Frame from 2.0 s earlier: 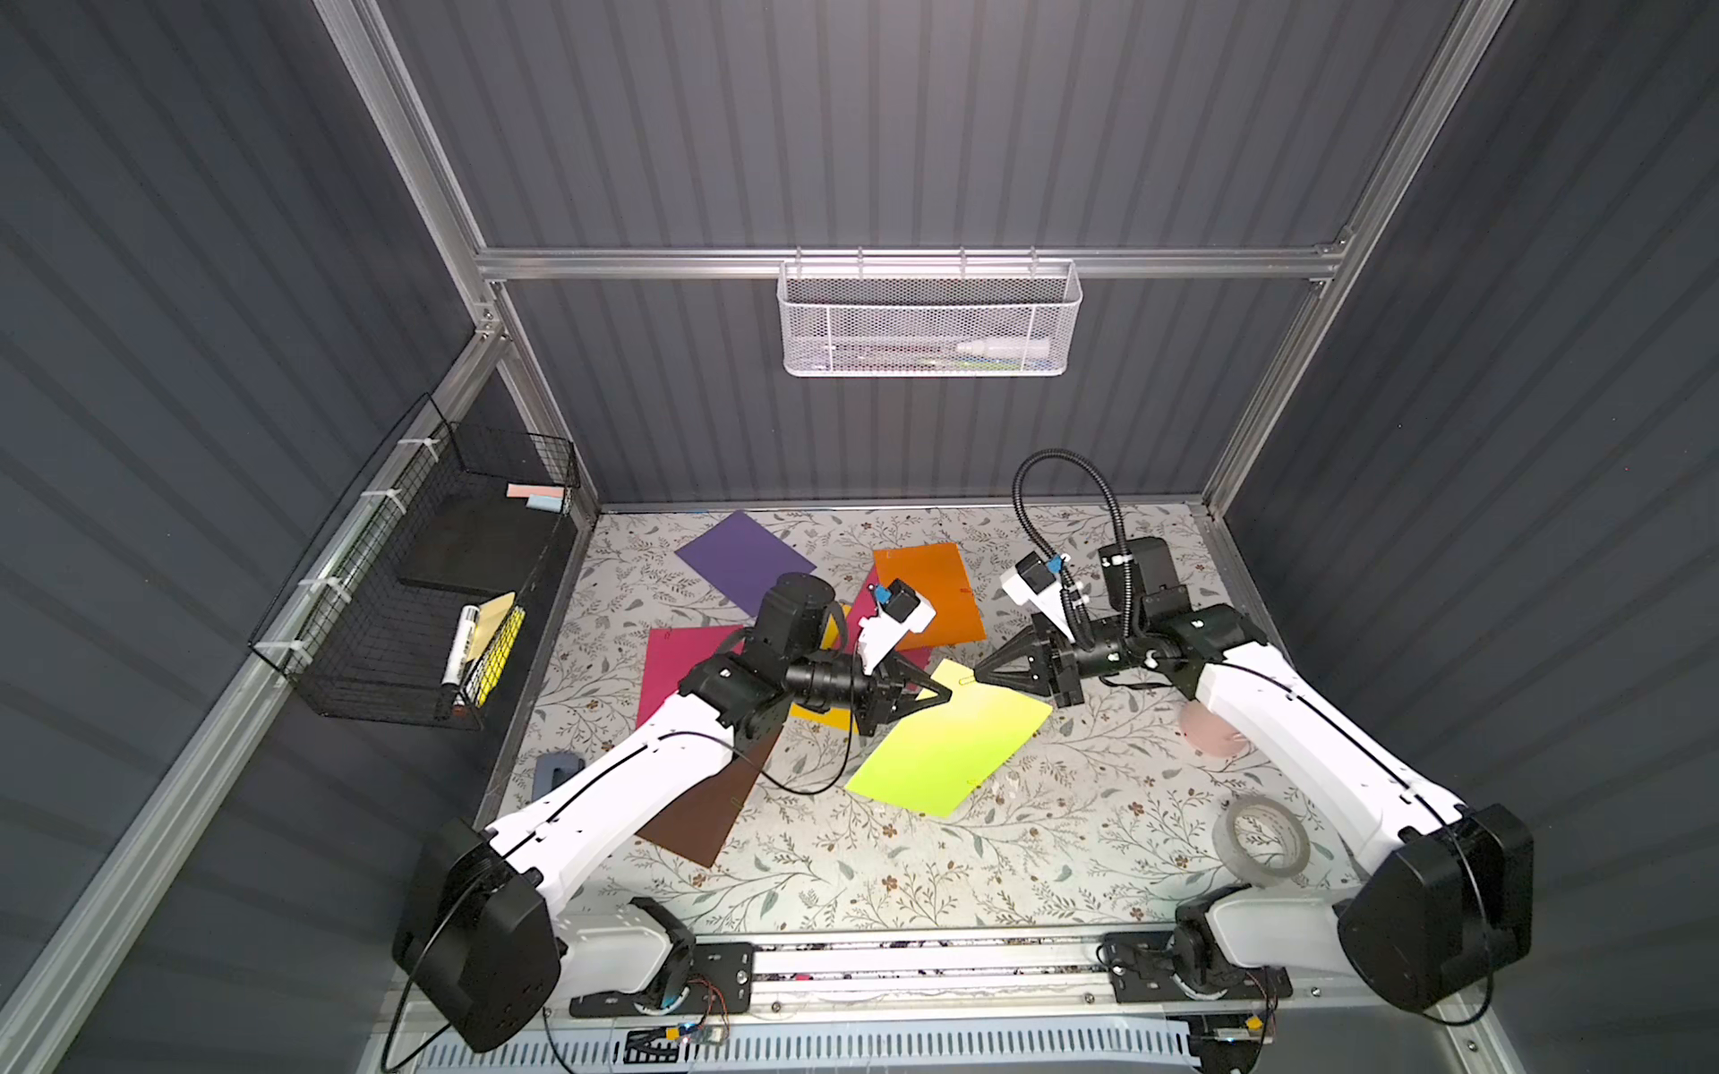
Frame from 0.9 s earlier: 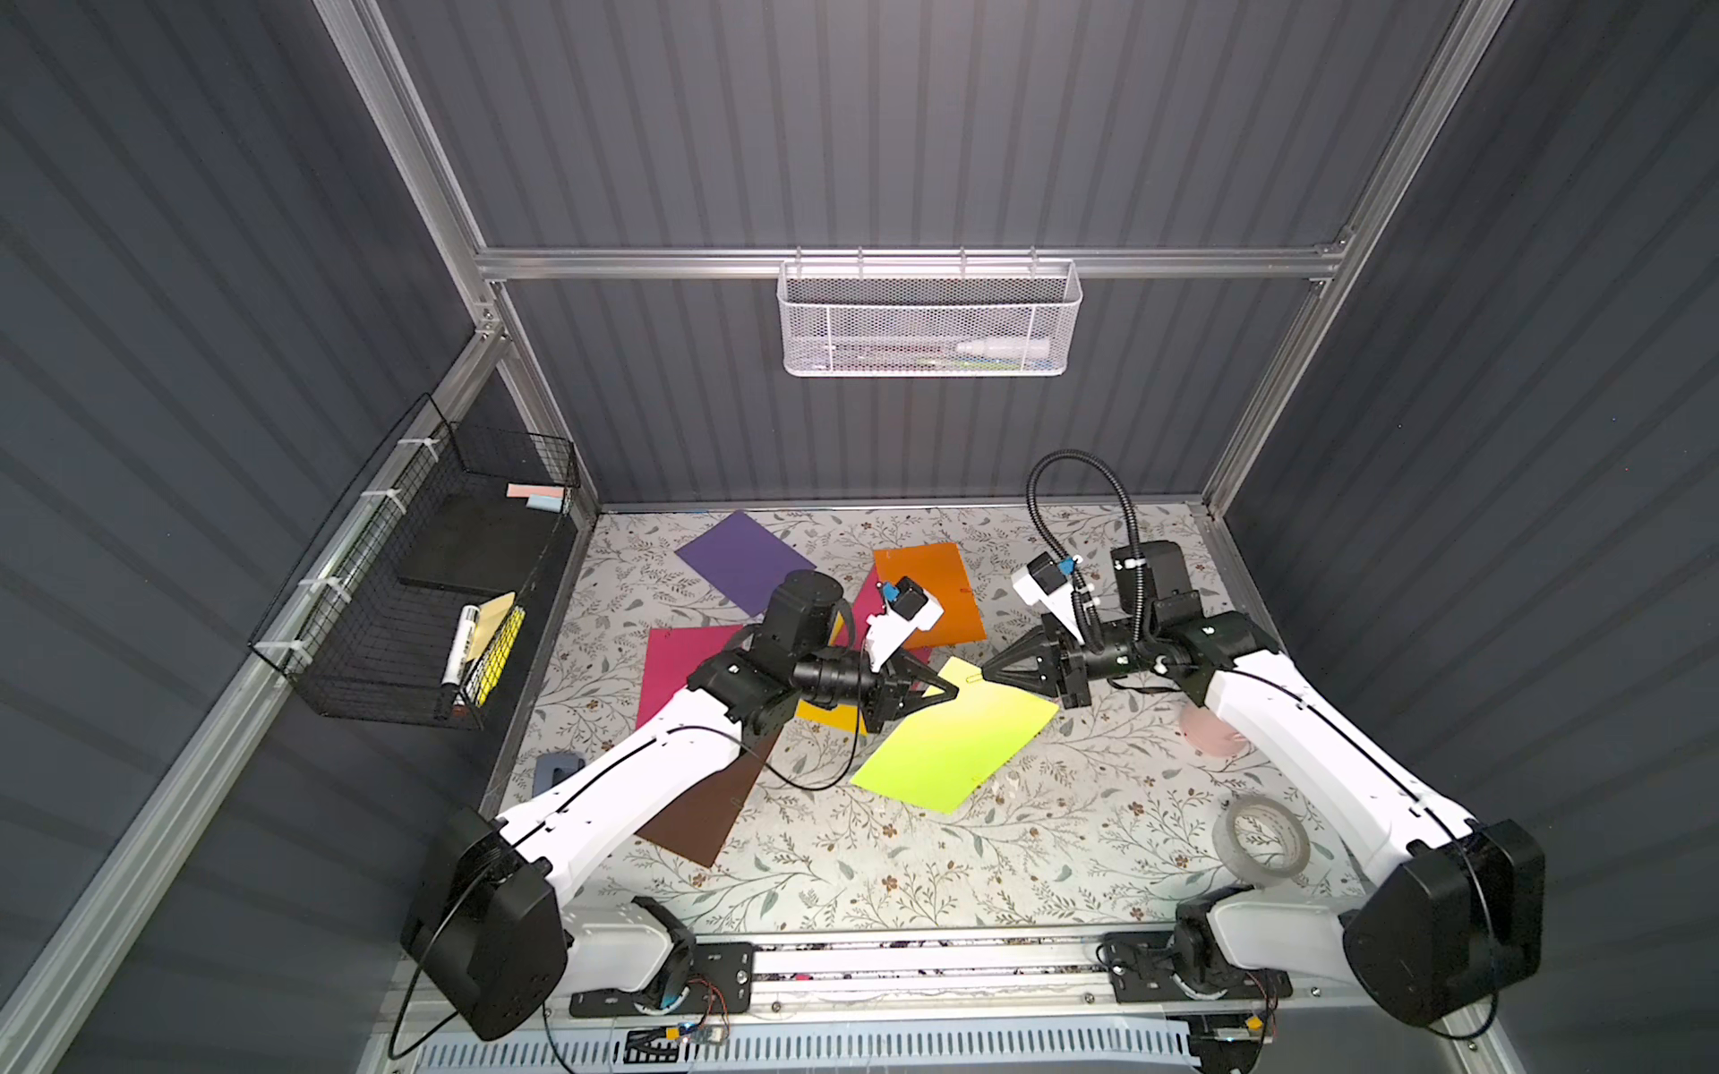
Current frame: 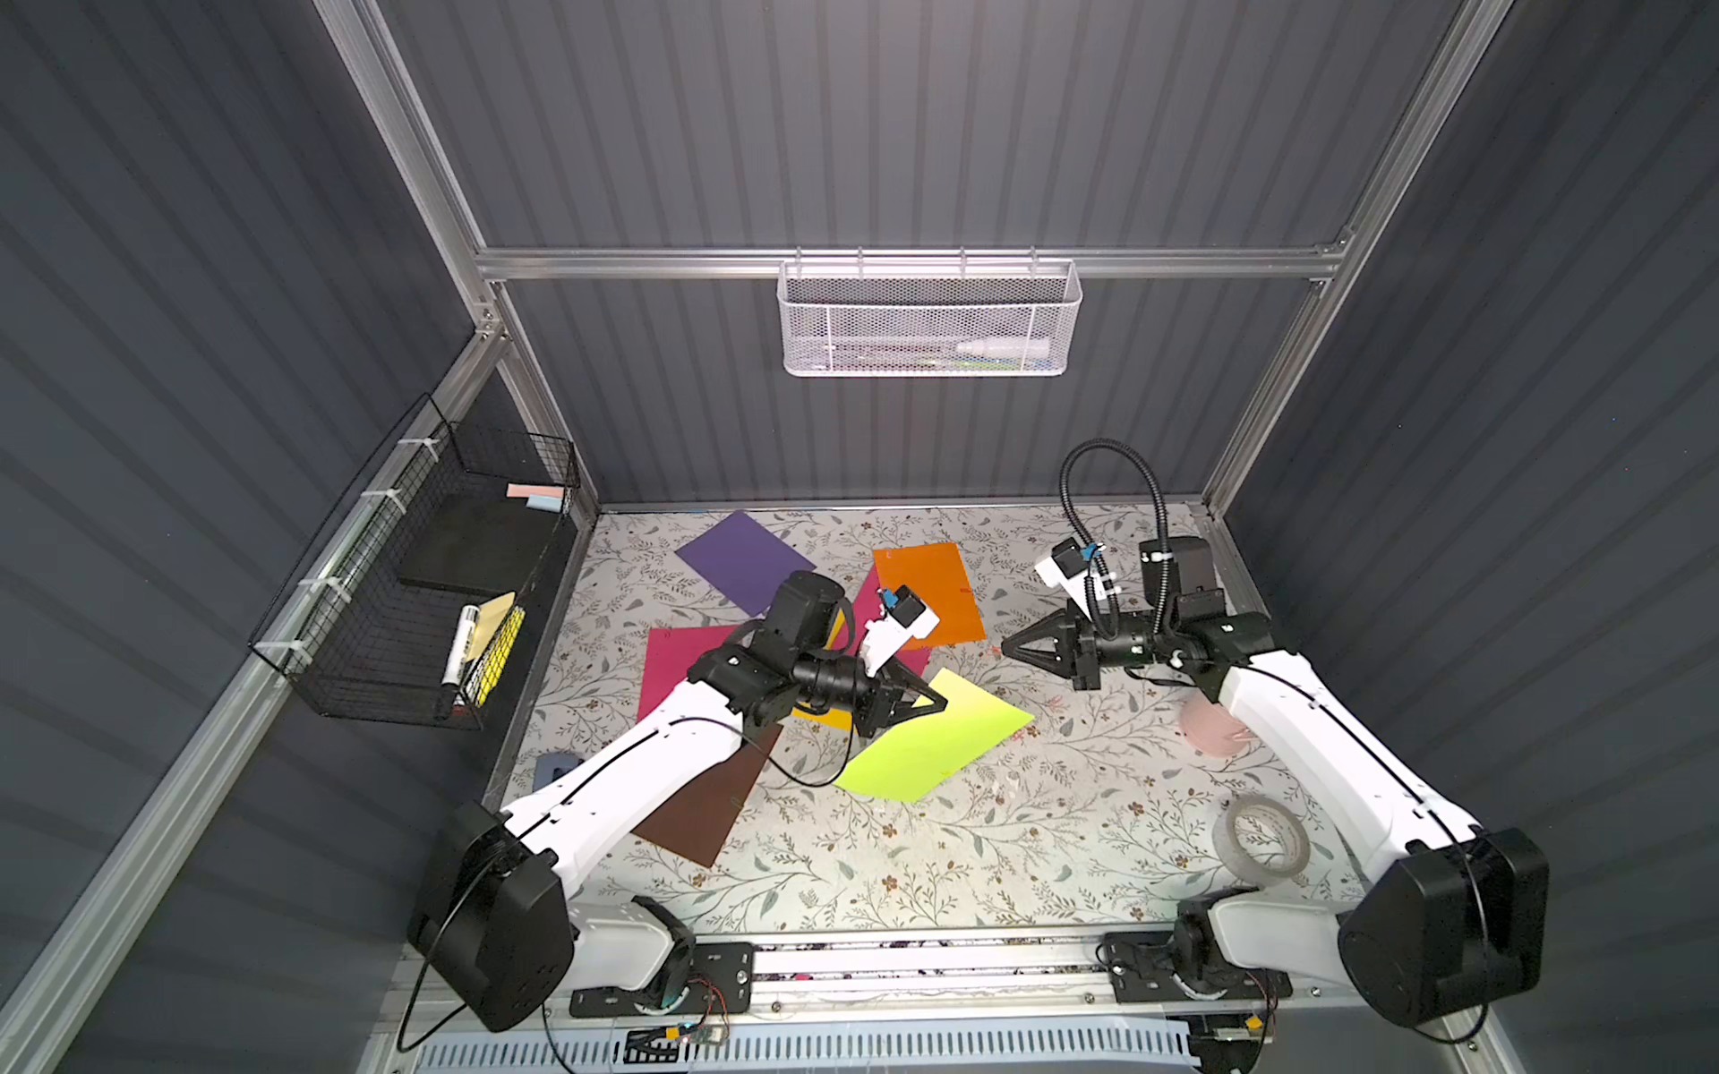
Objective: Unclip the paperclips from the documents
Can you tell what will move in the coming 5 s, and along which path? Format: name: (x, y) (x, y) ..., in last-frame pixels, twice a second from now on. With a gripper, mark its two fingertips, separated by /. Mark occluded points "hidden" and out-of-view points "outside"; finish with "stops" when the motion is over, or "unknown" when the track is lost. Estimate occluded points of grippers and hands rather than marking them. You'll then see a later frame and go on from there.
lime green paper sheet: (932, 738) (939, 715) (941, 690) (946, 688) (950, 680) (946, 663) (935, 645) stops
robot's left gripper: (945, 705)/(945, 706) (947, 691)/(948, 691) (936, 646)/(937, 647) (943, 652)/(943, 653) (940, 637)/(948, 659) (947, 662)/(947, 663) (934, 636)/(935, 636) (925, 629)/(926, 629) (925, 634)/(925, 635) (918, 629)/(918, 630) (912, 628)/(916, 642)
robot's right gripper: (1005, 649)/(1005, 648) (1028, 709)/(1033, 709) (1013, 703)/(1036, 691) (997, 685)/(999, 653) (992, 661)/(992, 661) (998, 664)/(990, 642) (979, 701)/(973, 679) (972, 692)/(968, 673) (964, 685)/(959, 666) (963, 680)/(962, 677) (964, 683)/(964, 683)

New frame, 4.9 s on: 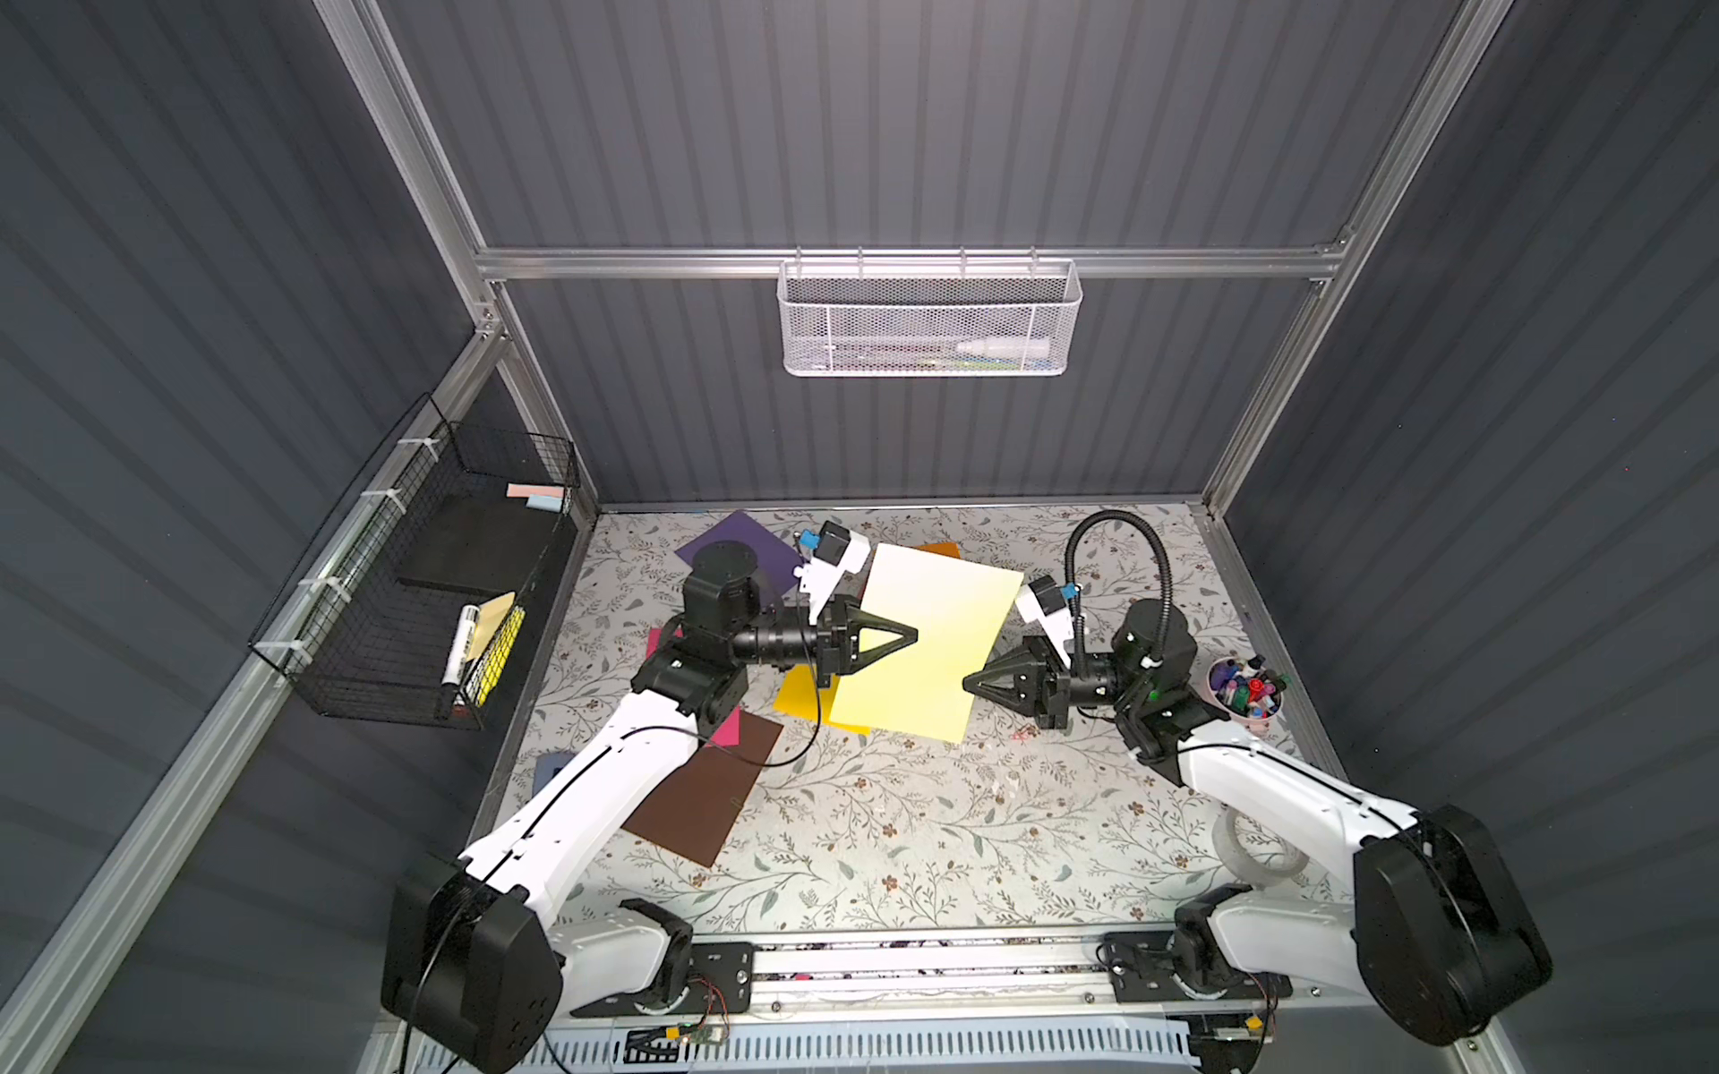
lime green paper sheet: (927, 642) (927, 631) (927, 636) (910, 616) (894, 595) (843, 573) (741, 548) (728, 567) stops
pink paper sheet: hidden hidden hidden hidden hidden (889, 626) (889, 626) (889, 626) (889, 626) (884, 644) (911, 789)
yellow paper sheet: (838, 669) (838, 669) (838, 669) (838, 669) (838, 669) (838, 669) (838, 669) (838, 669) (838, 669) (838, 669) (851, 720)
orange paper sheet: (929, 593) (929, 593) hidden hidden hidden (929, 593) (929, 593) (929, 593) (929, 593) (929, 601) (959, 634)
robot's left gripper: (914, 630)/(915, 635) (913, 641)/(914, 642) (913, 640)/(913, 640) (915, 643)/(915, 644) (910, 631)/(910, 631) (828, 557)/(829, 557) (744, 545)/(745, 545) (695, 556)/(727, 541) (651, 566)/(701, 539) (686, 554)/(739, 532) (709, 575)/(762, 555)
robot's right gripper: (964, 684)/(964, 683) (964, 676)/(964, 675) (970, 678)/(970, 678) (975, 679)/(975, 678) (986, 679)/(986, 679) (1014, 720)/(1015, 720) (1040, 732)/(1061, 736) (986, 698)/(1021, 695) (877, 661)/(907, 651) (876, 714)/(902, 703) (896, 858)/(921, 841)

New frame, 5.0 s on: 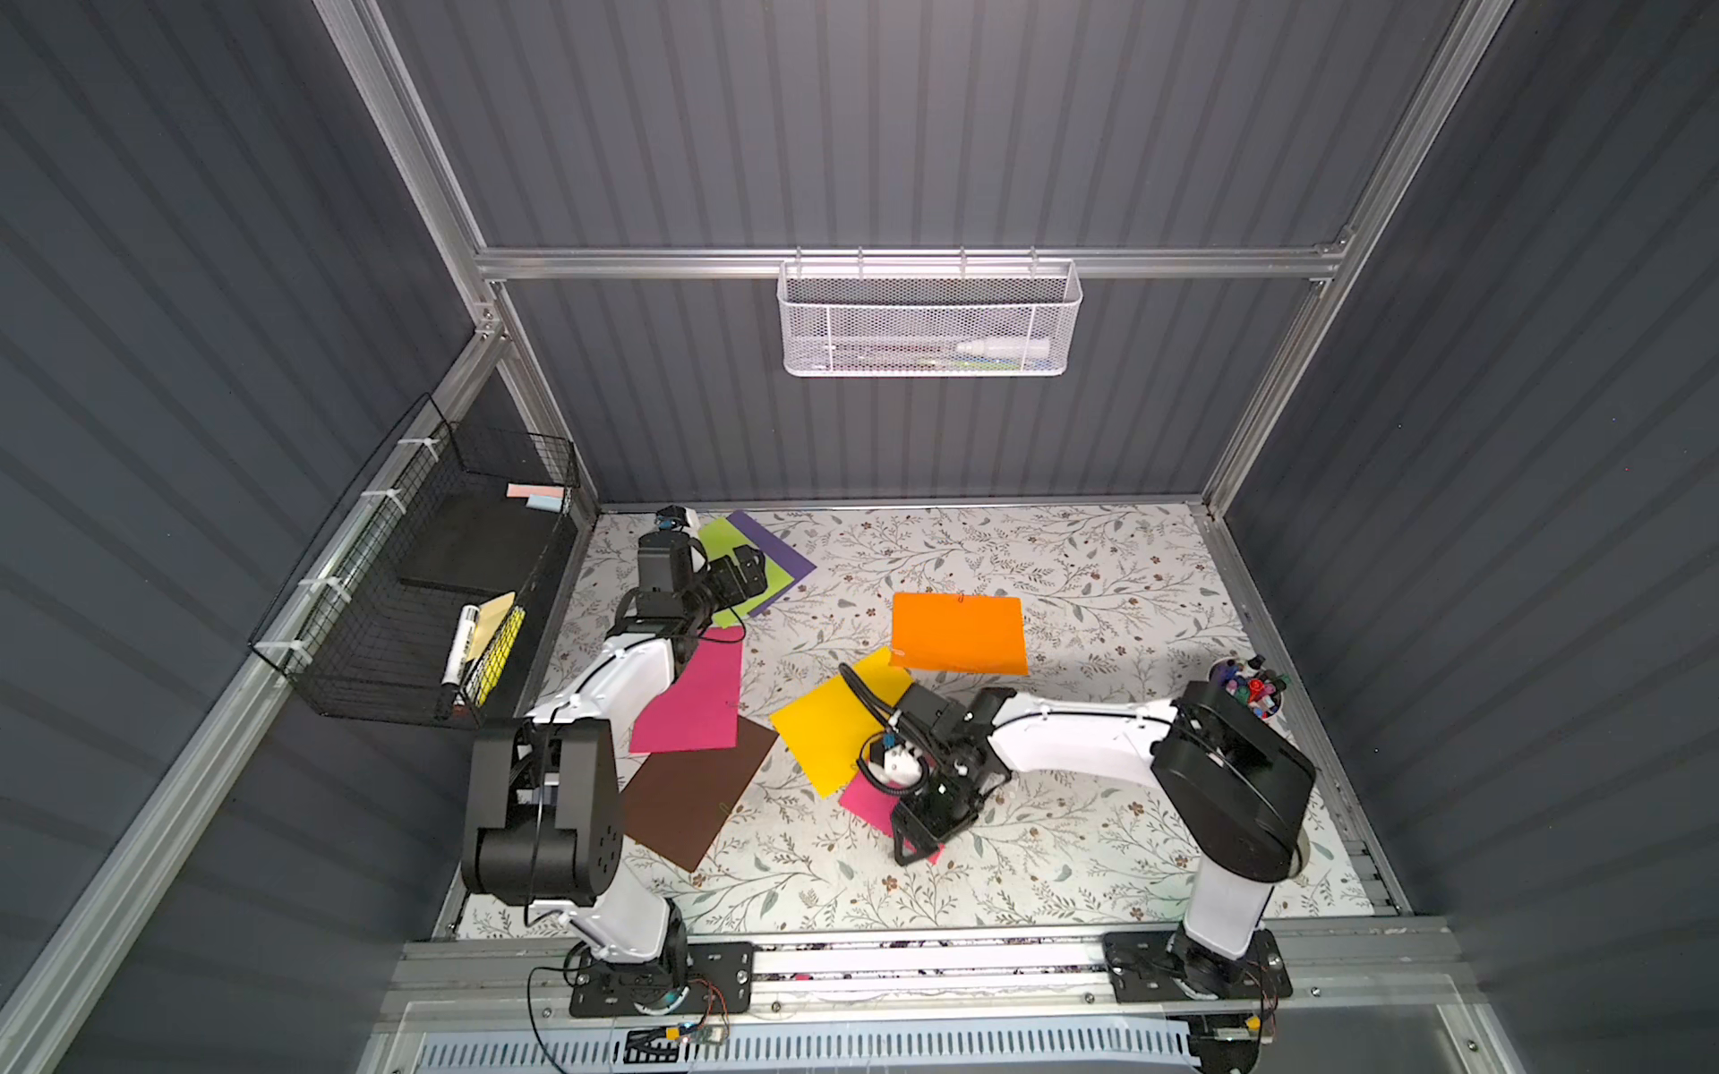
pink paper sheet: (911, 789) (918, 788) (926, 787) (927, 785) (926, 786) (933, 782) (940, 765) (939, 760) (930, 747) (923, 708) (937, 679)
yellow paper sheet: (851, 720) (853, 724) (854, 729) (856, 740) (862, 752) (867, 747) (871, 741) (872, 734) (869, 736) (866, 751) (865, 754)
robot's left gripper: (709, 575)/(762, 555) (801, 626)/(848, 619) (877, 710)/(914, 715) (886, 737)/(919, 744) (895, 746)/(922, 752) (890, 731)/(931, 737) (882, 702)/(918, 705) (907, 715)/(931, 722) (921, 712)/(921, 712) (918, 675)/(918, 676) (935, 645)/(936, 645)
robot's right gripper: (896, 858)/(920, 840) (936, 790)/(979, 778) (969, 778)/(1019, 784) (934, 738)/(977, 748) (926, 738)/(958, 746) (945, 744)/(959, 747) (949, 717)/(960, 719) (942, 705)/(951, 708) (935, 711)/(956, 717) (955, 733)/(985, 738) (955, 724)/(974, 714)

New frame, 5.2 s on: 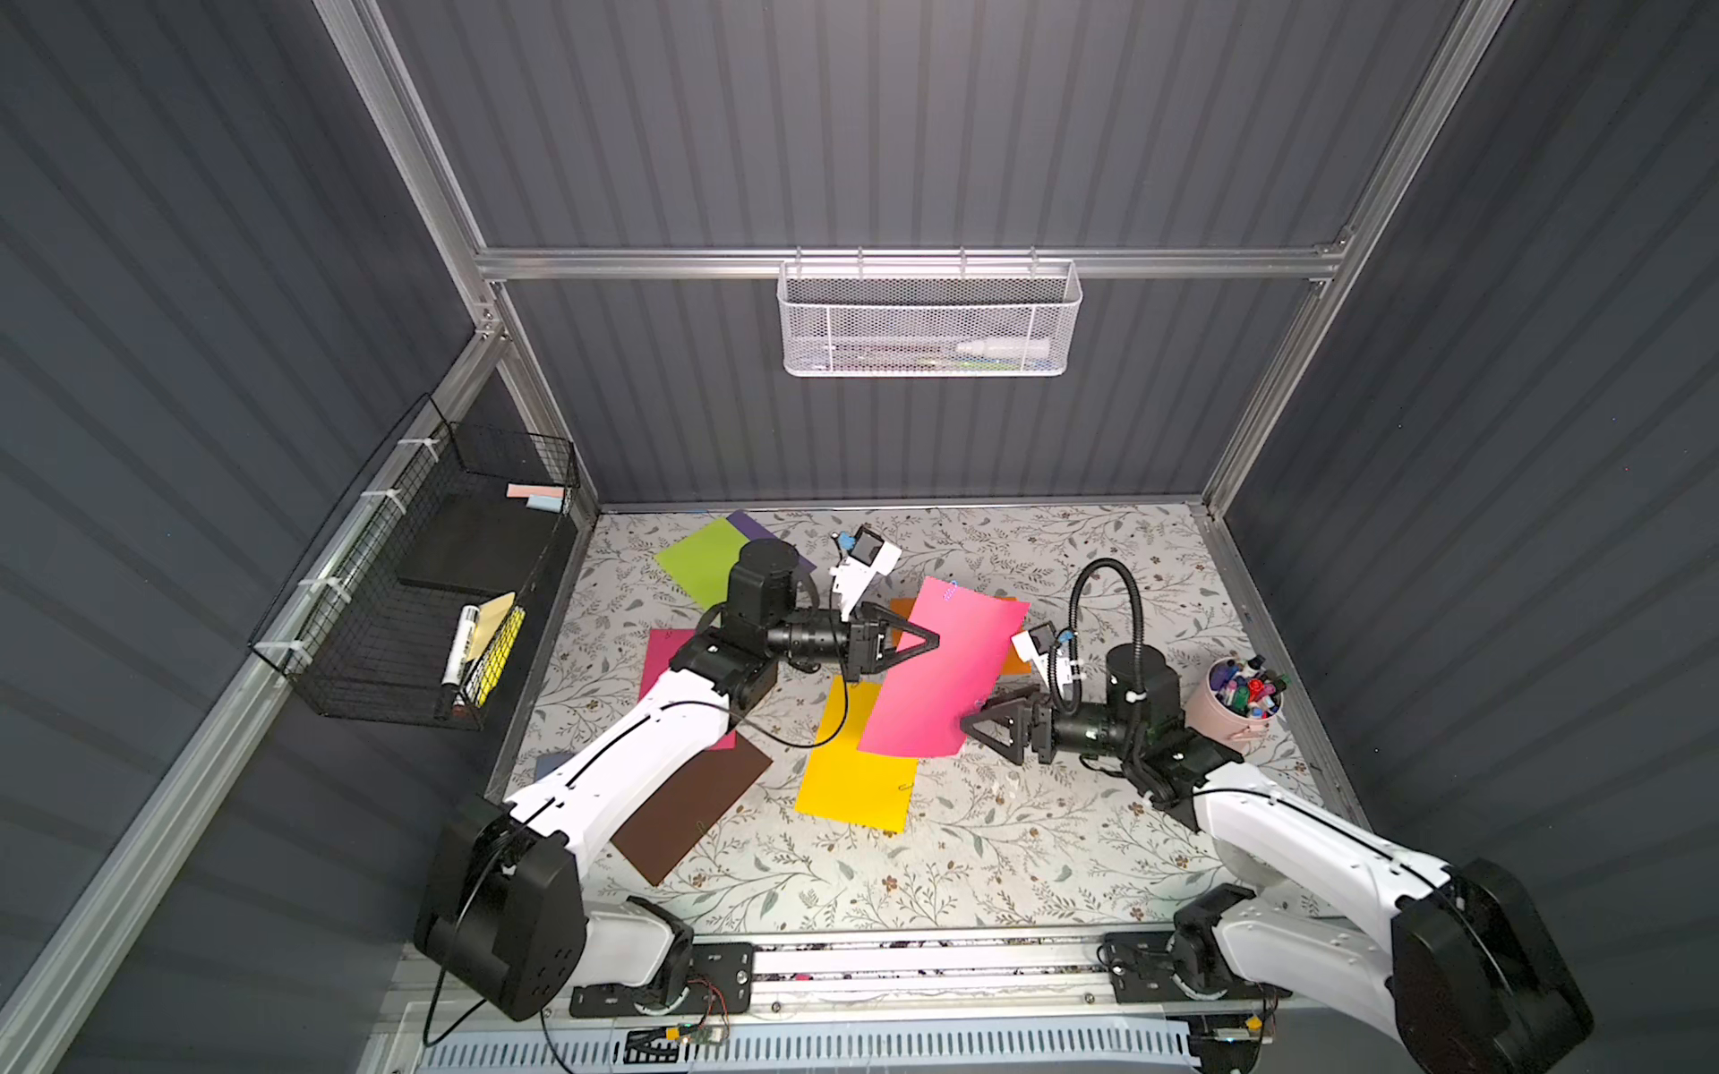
pink paper sheet: (943, 669) (945, 666) (929, 667) (929, 672) (929, 677) (927, 675) (909, 650) (900, 655) (921, 682) (939, 715) (945, 733)
robot's left gripper: (938, 640)/(938, 641) (930, 636)/(930, 636) (911, 629)/(911, 630) (909, 630)/(909, 630) (907, 631)/(907, 632) (901, 638)/(901, 638) (891, 628)/(891, 629) (889, 631)/(890, 631) (920, 662)/(920, 663) (941, 695)/(942, 696) (948, 706)/(948, 707)
robot's right gripper: (962, 723)/(978, 706) (973, 717)/(977, 697) (976, 714)/(976, 704) (975, 715)/(975, 710) (973, 716)/(973, 715) (977, 717)/(977, 716) (988, 713)/(988, 713) (1030, 756)/(1035, 758) (1036, 716)/(1064, 718) (1008, 656)/(1027, 638) (982, 667)/(984, 656)

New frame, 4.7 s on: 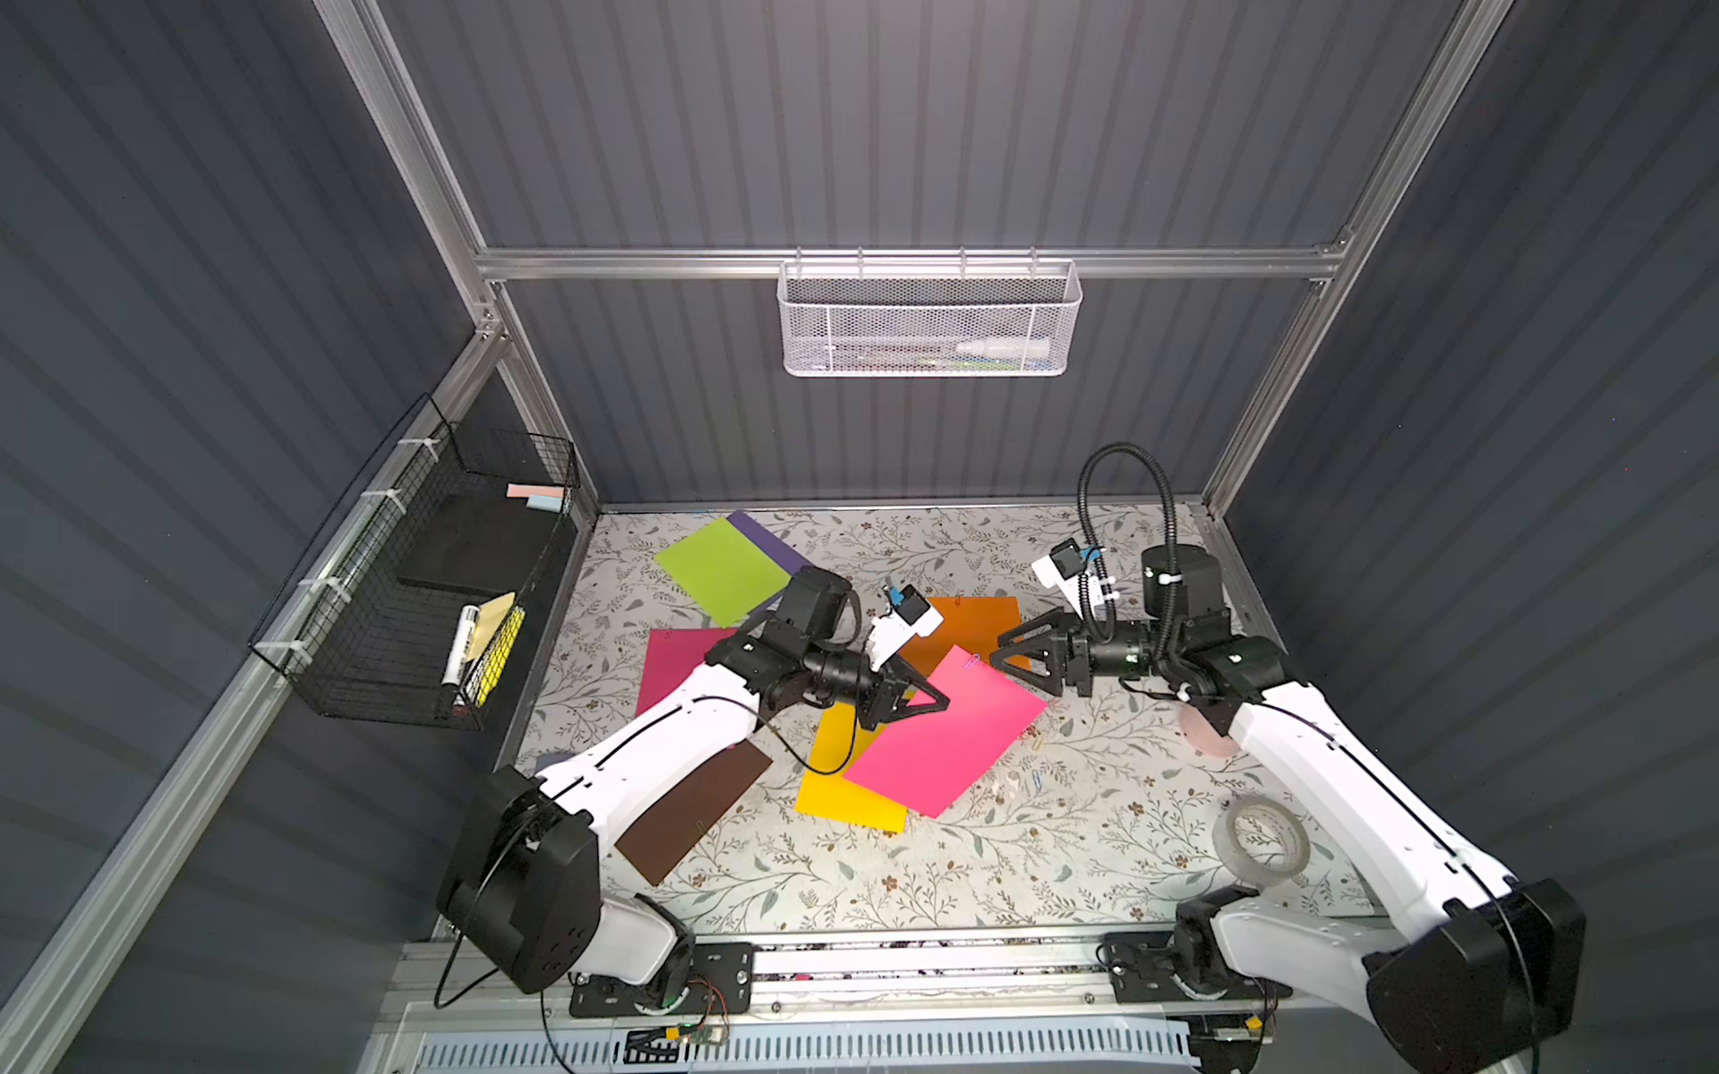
pink paper sheet: (945, 733) (945, 733) (947, 733) (948, 733) (936, 709) (907, 648) (865, 592) (771, 560) (725, 562) stops
robot's left gripper: (946, 703)/(946, 704) (948, 707)/(948, 708) (949, 709)/(950, 710) (950, 710)/(950, 710) (950, 711)/(951, 712) (919, 664)/(920, 665) (841, 554)/(842, 554) (747, 521)/(747, 521) (678, 556)/(702, 543) (697, 540)/(750, 523) (804, 665)/(854, 660)
robot's right gripper: (992, 660)/(1000, 642) (982, 665)/(982, 656) (979, 662)/(979, 659) (980, 664)/(980, 662) (995, 649)/(995, 649) (1041, 688)/(1041, 688) (1049, 754)/(1061, 759) (1034, 751)/(1070, 760) (1011, 738)/(1063, 750) (984, 732)/(1036, 738) (973, 722)/(1027, 728)

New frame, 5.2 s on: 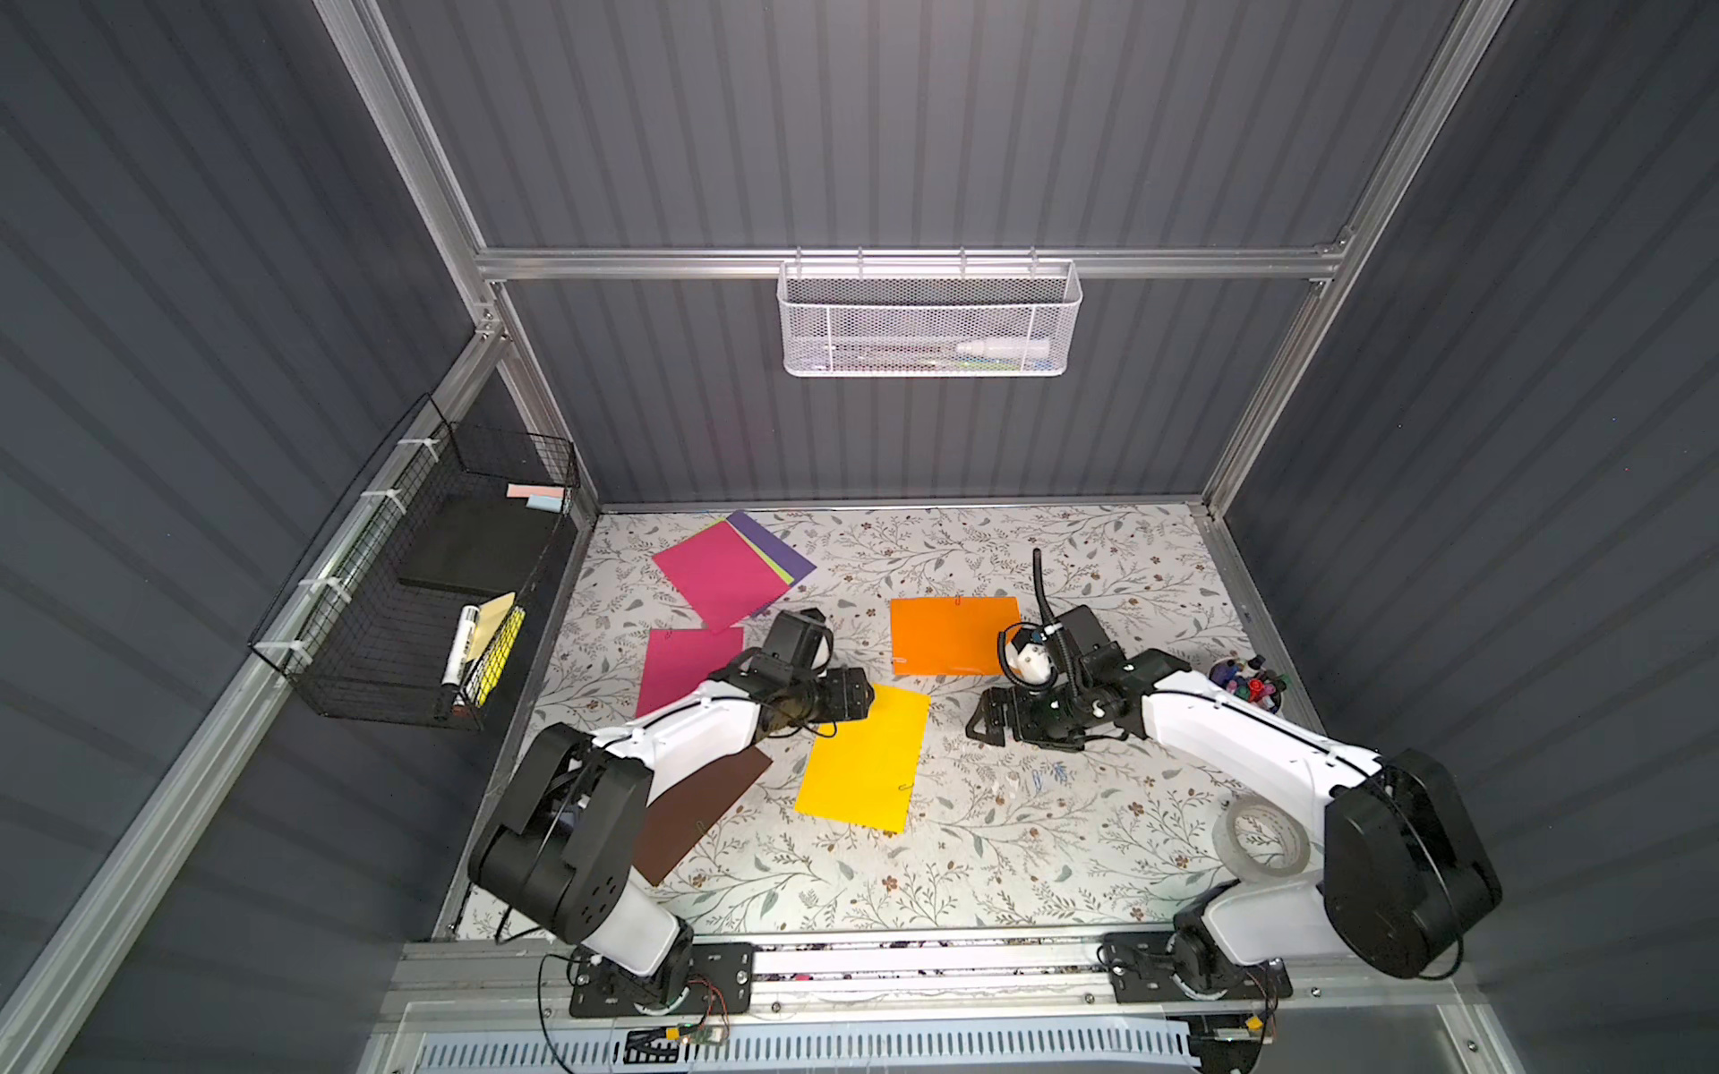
yellow paper sheet: (865, 754) (892, 783) (908, 800) (908, 800) (909, 800) (915, 798) (921, 801) (923, 803) (931, 803) (955, 811) (963, 805)
robot's left gripper: (822, 700)/(870, 694) (850, 760)/(898, 752) (879, 734)/(913, 725) (869, 751)/(896, 747) (850, 764)/(883, 760) (865, 760)/(892, 757) (862, 771)/(890, 767) (868, 770)/(890, 766) (882, 766)/(901, 763) (871, 771)/(901, 766) (890, 746)/(923, 741)
robot's right gripper: (968, 729)/(1021, 734) (963, 732)/(1017, 737) (949, 763)/(997, 770) (933, 771)/(978, 778) (925, 769)/(969, 777) (905, 760)/(947, 769) (939, 765)/(989, 773) (916, 734)/(964, 743) (903, 736)/(938, 744) (926, 749)/(940, 752) (946, 725)/(957, 729)

